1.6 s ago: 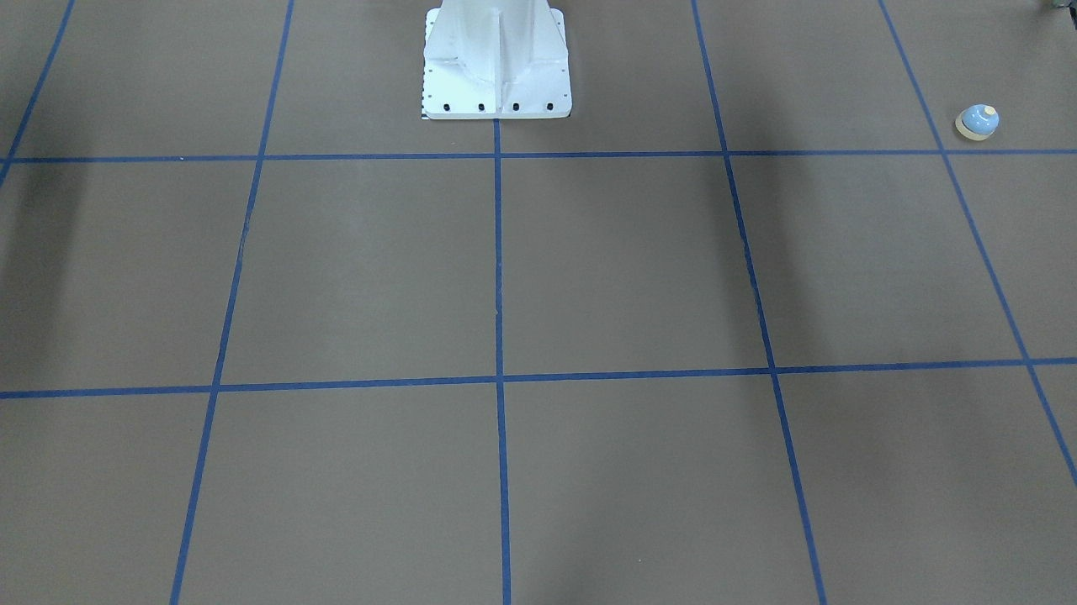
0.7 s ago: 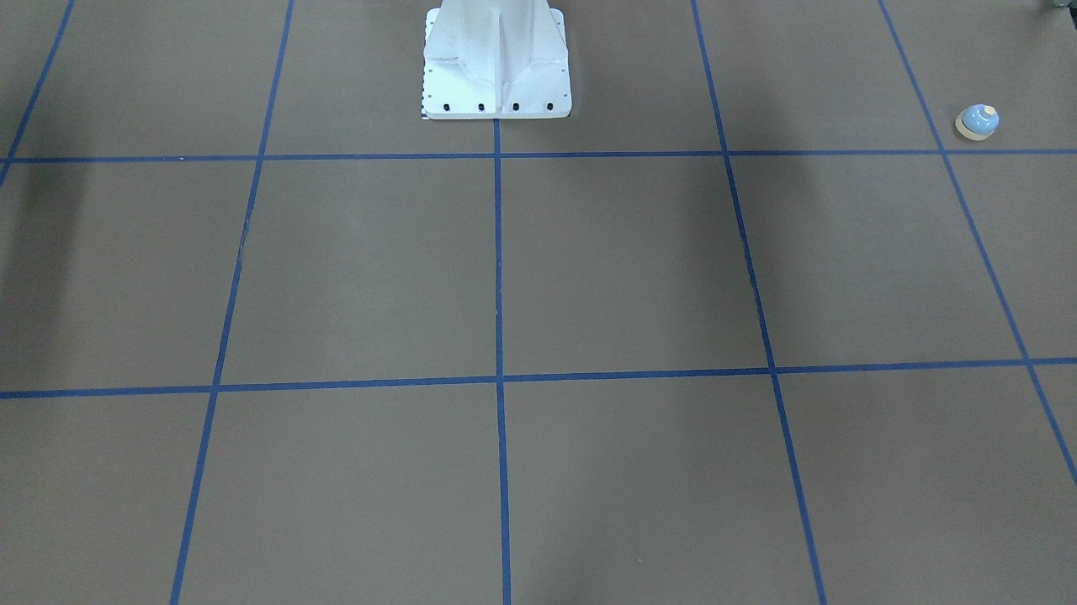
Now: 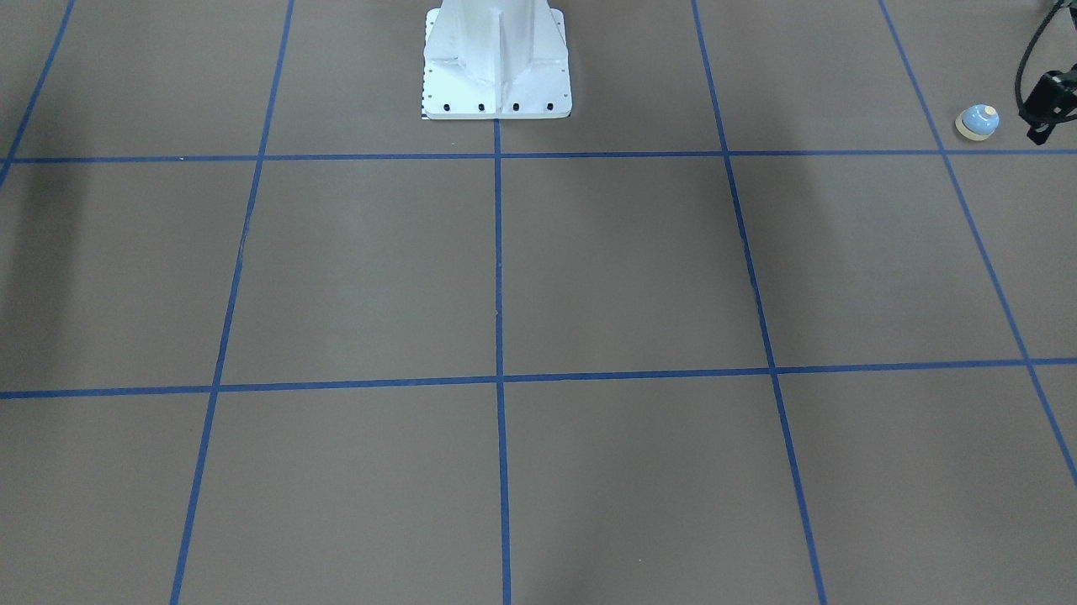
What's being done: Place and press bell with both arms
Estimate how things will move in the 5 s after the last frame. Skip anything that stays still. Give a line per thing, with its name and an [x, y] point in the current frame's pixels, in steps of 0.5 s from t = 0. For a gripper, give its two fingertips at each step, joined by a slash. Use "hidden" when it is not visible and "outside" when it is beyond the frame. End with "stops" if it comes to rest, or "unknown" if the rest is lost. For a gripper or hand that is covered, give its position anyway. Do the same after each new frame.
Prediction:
robot's left gripper: outside/[1034, 141] [1030, 95]/[990, 147] [1000, 65]/[998, 119] [990, 65]/[1007, 111] [986, 80]/[1007, 121] [974, 93]/[997, 131] [966, 97]/[989, 134] stops

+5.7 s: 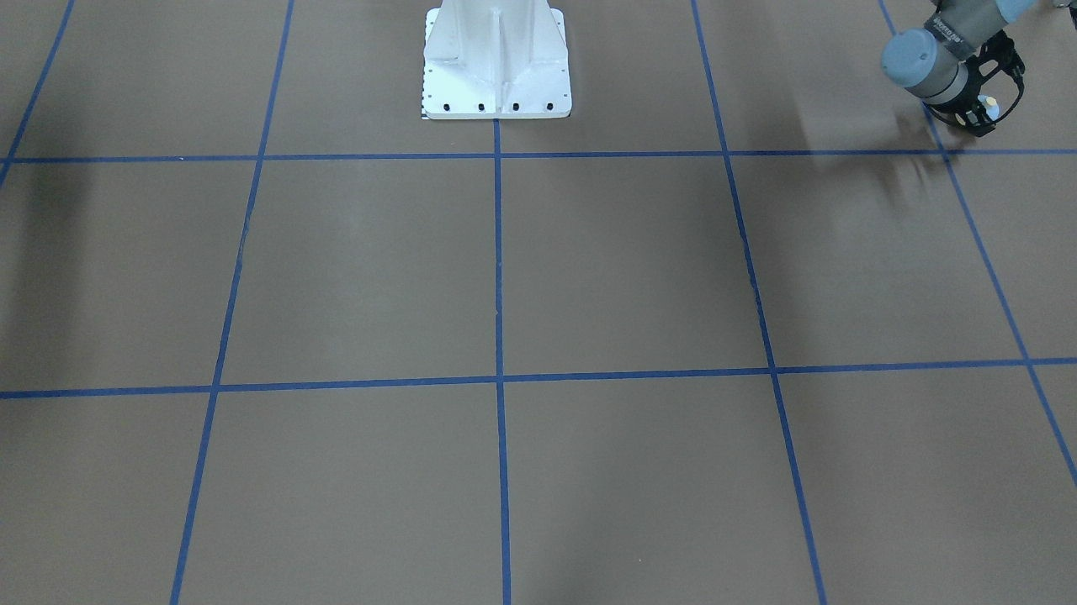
light blue bell: [979, 114] [971, 109] [962, 103] [920, 151] [872, 210] [721, 252] [599, 287] [557, 307] [515, 328] [488, 343] [491, 346]
robot's left gripper: [975, 101]/[989, 128] [985, 61]/[994, 93] [965, 80]/[968, 116] [955, 138]/[941, 177] [896, 199]/[855, 230] [736, 251]/[682, 260] [595, 294]/[547, 285] [500, 327]/[457, 315] [502, 345]/[460, 332] [506, 351]/[464, 338] [510, 353]/[468, 341]

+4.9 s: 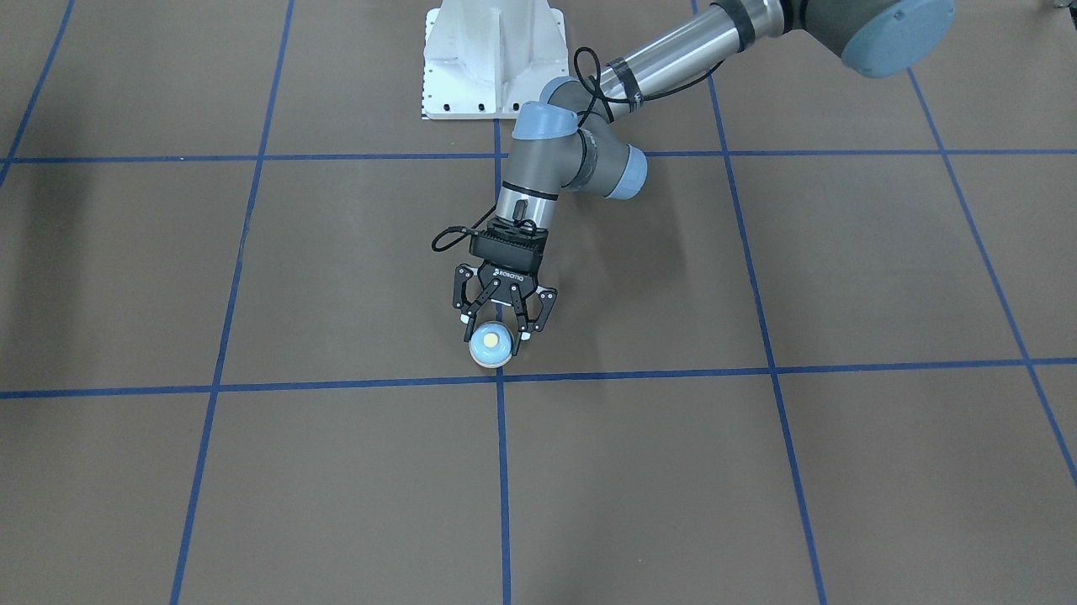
robot's left gripper: [510, 353]/[468, 341] [515, 352]/[464, 336] [530, 367]/[467, 351] [628, 418]/[559, 405] [802, 431]/[730, 419] [891, 382]/[820, 369] [932, 364]/[860, 350] [940, 360]/[869, 346] stops
robot's right gripper: outside outside outside outside [212, 299]/[129, 307] [358, 303]/[342, 302] [447, 322]/[447, 322] [489, 342]/[489, 342] stops

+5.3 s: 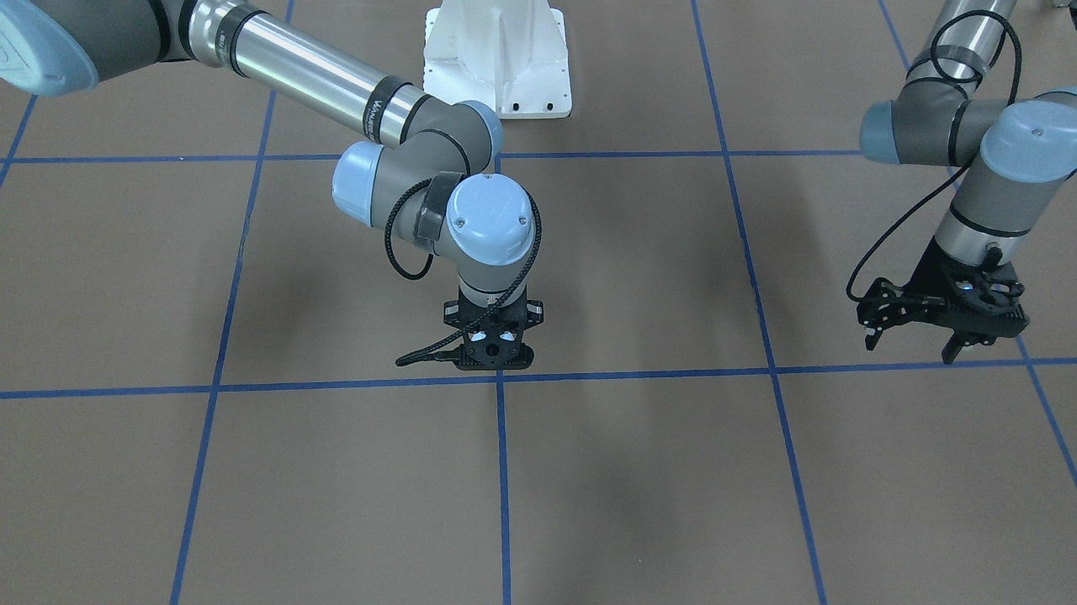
robot's left gripper: [941, 361]/[870, 347] [945, 356]/[874, 342] [1005, 337]/[934, 321] outside/[1070, 276] outside outside outside outside stops
robot's right gripper: [487, 342]/[487, 342] [488, 334]/[478, 335] [376, 333]/[312, 338] [226, 325]/[146, 338] [41, 300]/outside outside outside outside outside stops

